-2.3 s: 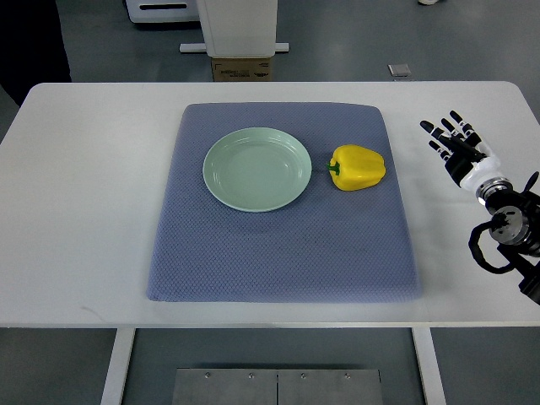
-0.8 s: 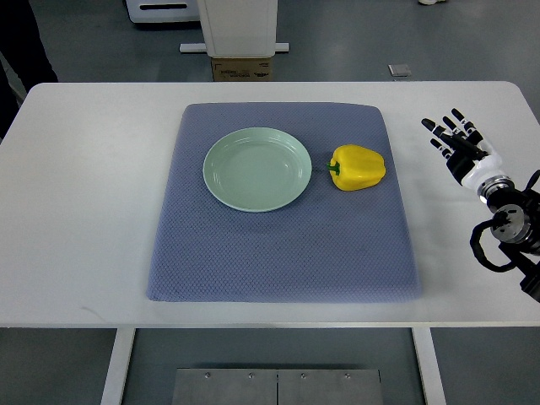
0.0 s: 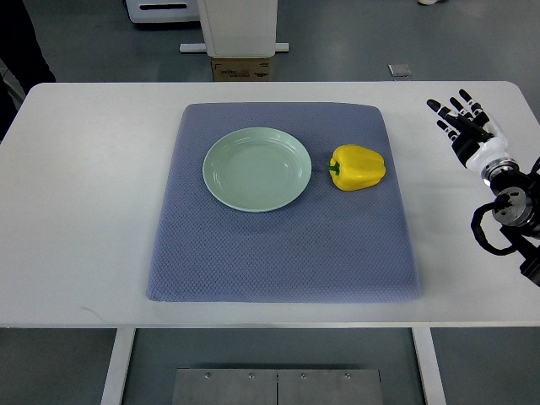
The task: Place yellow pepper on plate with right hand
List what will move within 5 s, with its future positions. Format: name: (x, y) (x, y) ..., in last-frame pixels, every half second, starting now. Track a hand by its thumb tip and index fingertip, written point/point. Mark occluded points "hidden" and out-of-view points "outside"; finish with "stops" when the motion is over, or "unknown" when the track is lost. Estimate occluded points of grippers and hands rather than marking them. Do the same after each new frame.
black and white robot hand: (428, 102)/(461, 91) (408, 114)/(435, 84) (386, 127)/(406, 77) (367, 149)/(377, 82) (357, 186)/(349, 113) (349, 197)/(336, 126) (349, 200)/(334, 130) (351, 199)/(337, 135) (351, 200)/(337, 140) (350, 195)/(337, 143) (349, 189)/(337, 146)

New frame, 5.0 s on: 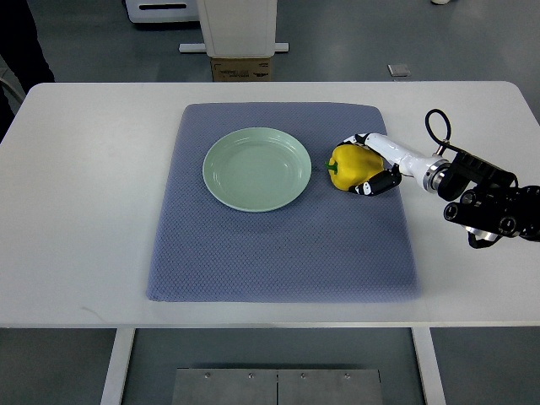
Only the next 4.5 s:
yellow bell pepper: (355, 167) (343, 170) (338, 160) (283, 162) (262, 172) (267, 175) stops
black and white robot hand: (349, 189)/(337, 146) (336, 192)/(326, 148) (332, 182)/(322, 138) (278, 186)/(264, 138) (257, 196)/(245, 148) (263, 197)/(248, 123) (259, 163)/(264, 86) (289, 127)/(317, 63) (334, 111)/(370, 76) (362, 116)/(397, 98)

